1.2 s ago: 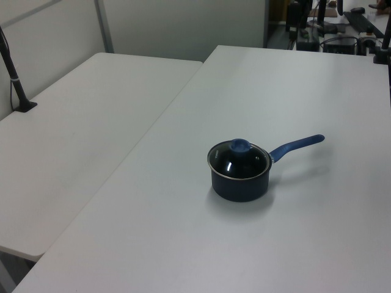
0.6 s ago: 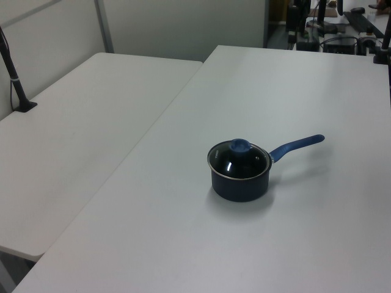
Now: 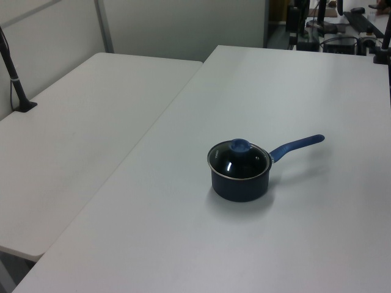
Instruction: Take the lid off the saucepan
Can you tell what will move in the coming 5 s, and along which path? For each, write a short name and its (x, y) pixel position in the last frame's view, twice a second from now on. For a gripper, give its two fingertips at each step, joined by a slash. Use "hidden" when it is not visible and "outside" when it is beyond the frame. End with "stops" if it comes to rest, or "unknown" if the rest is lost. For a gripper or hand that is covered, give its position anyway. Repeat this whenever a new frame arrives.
glass lid with blue knob: (239, 159) (239, 159) (239, 159) (239, 159) (237, 160) (234, 156) (236, 136) (278, 94) (293, 104) (303, 113) (304, 119)
gripper: (297, 35)/(289, 46) (290, 49)/(285, 61) (265, 84)/(247, 95) (244, 124)/(227, 139) (236, 142)/(220, 158) (233, 147)/(222, 157) (236, 122)/(226, 131) (275, 78)/(272, 88) (289, 90)/(288, 101) (298, 100)/(299, 111) (298, 102)/(299, 117)

